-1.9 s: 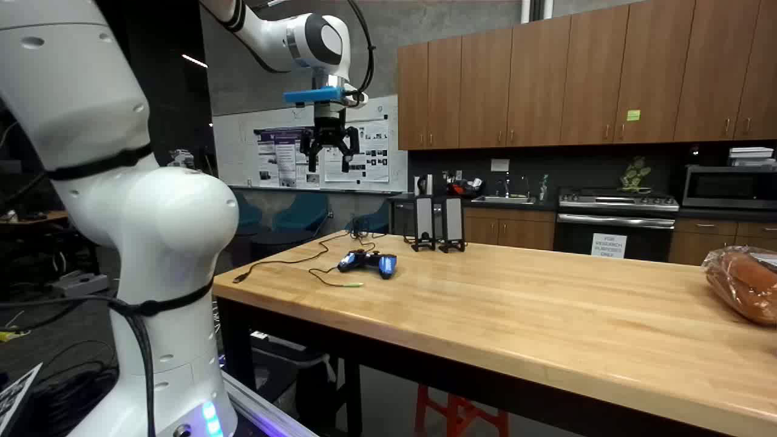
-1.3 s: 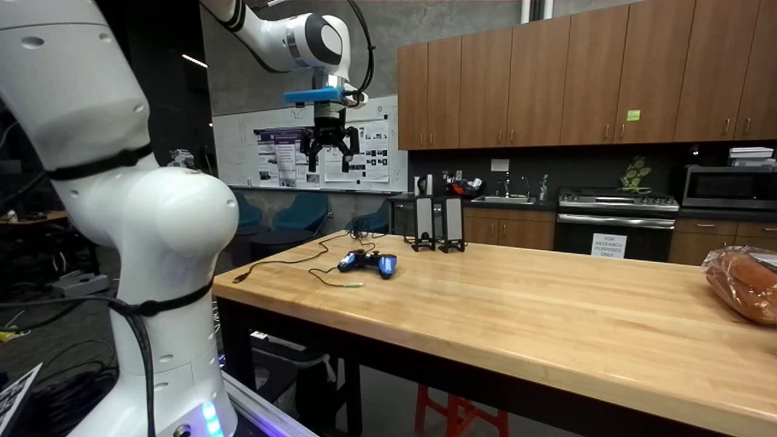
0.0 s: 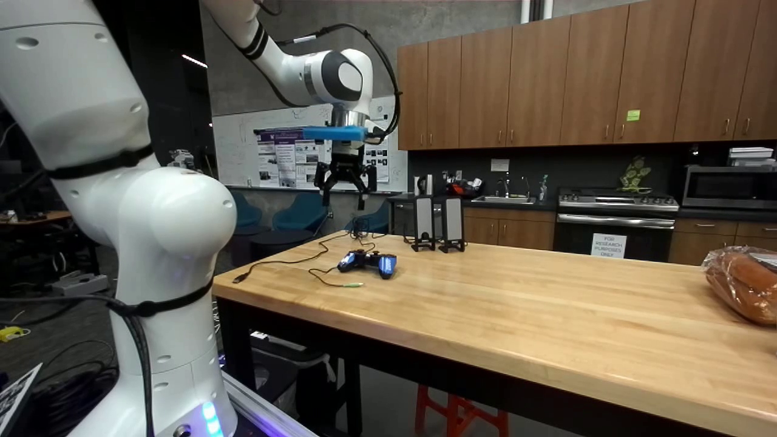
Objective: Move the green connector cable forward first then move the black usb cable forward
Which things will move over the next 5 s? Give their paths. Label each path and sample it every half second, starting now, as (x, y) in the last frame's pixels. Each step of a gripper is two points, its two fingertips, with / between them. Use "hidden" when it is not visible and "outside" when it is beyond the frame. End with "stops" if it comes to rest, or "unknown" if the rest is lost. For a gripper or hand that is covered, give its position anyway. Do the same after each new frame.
gripper: (360, 211)/(328, 208) (354, 243)/(320, 237) (352, 247)/(318, 241) (356, 247)/(323, 241) (368, 251)/(342, 244) (368, 253)/(345, 249) (354, 269)/(343, 263) (356, 277)/(354, 268) (355, 285)/(358, 276) (353, 291)/(357, 282) (358, 289)/(360, 285)

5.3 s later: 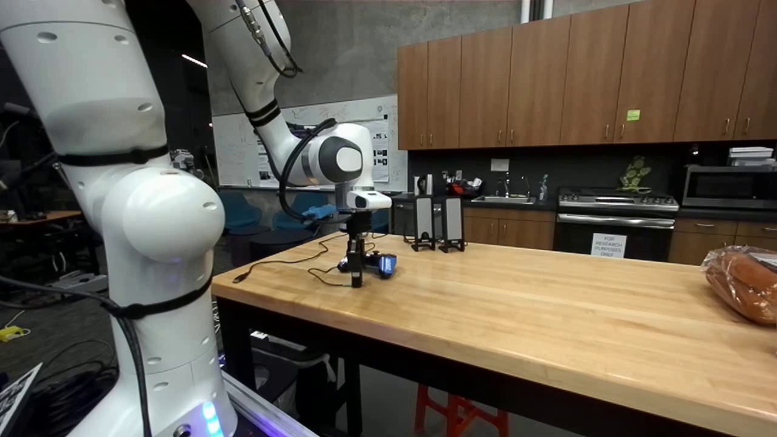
green connector cable: (334, 268) (332, 262) (327, 254) (320, 251) stops
gripper: (358, 287)/(359, 286) (350, 269)/(350, 268) (336, 236)/(334, 235) (320, 217)/(318, 216) (311, 231)/(309, 231) (312, 246)/(307, 245) (329, 239)/(315, 235) (335, 225)/(314, 221) (307, 235)/(285, 231) (295, 246)/(268, 244) (269, 263)/(238, 258)

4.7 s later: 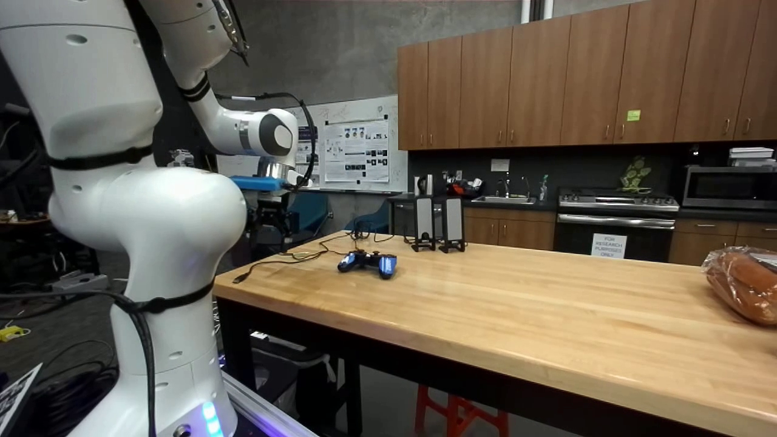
black usb cable: (299, 259) (299, 259) (299, 259) (299, 259) (299, 259) (299, 259) (299, 256) (307, 249) (320, 243) (330, 241) (338, 238)
gripper: (284, 253)/(255, 249) (261, 269)/(228, 264) (256, 271)/(222, 267) (255, 277)/(219, 274) (251, 281)/(216, 279) (250, 281)/(228, 280) (249, 277)/(242, 277) (267, 251)/(260, 252) (288, 238)/(283, 239) (308, 241)/(303, 242) (321, 233)/(316, 234)

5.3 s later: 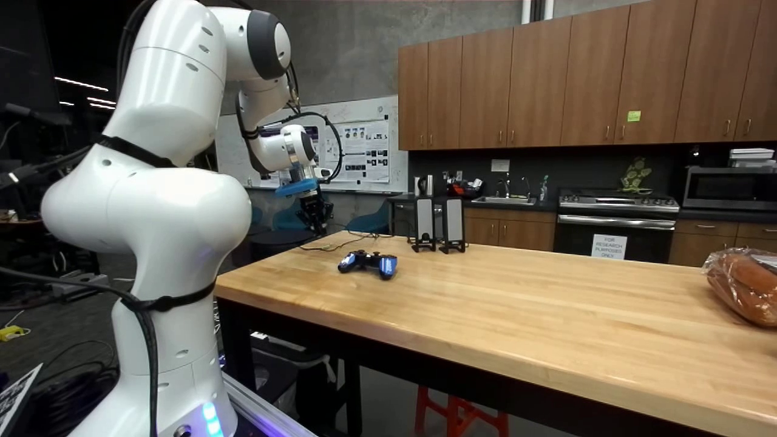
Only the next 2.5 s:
gripper: (325, 234)/(320, 235) (330, 235)/(317, 238) (332, 231)/(310, 236) (329, 226)/(307, 230) (319, 225)/(296, 229) (310, 225)/(285, 228)

